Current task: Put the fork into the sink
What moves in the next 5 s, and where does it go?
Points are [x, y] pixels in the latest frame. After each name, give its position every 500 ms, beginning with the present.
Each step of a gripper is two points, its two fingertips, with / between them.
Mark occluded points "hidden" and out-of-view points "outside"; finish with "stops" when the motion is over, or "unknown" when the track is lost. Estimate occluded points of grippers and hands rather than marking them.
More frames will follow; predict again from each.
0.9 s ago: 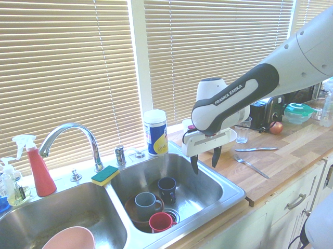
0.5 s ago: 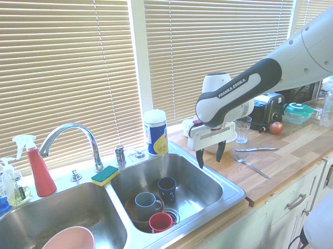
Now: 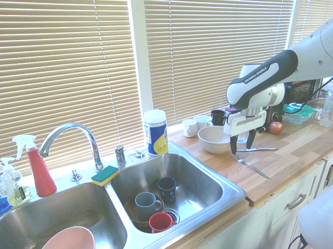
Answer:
silver fork: [251, 166] [251, 166] [251, 166] [251, 165] [251, 162] [251, 158] [229, 157] [190, 175] [175, 194] [173, 205] [171, 209]
robot gripper: [234, 154]/[248, 149] [241, 163]/[255, 157] [242, 168]/[254, 163] [244, 166]/[252, 163] [245, 162]/[251, 160] [246, 158]/[250, 157] [224, 157]/[227, 156] [185, 174]/[187, 172] [170, 192]/[173, 190] [170, 205]/[173, 204] [171, 210]/[174, 209]

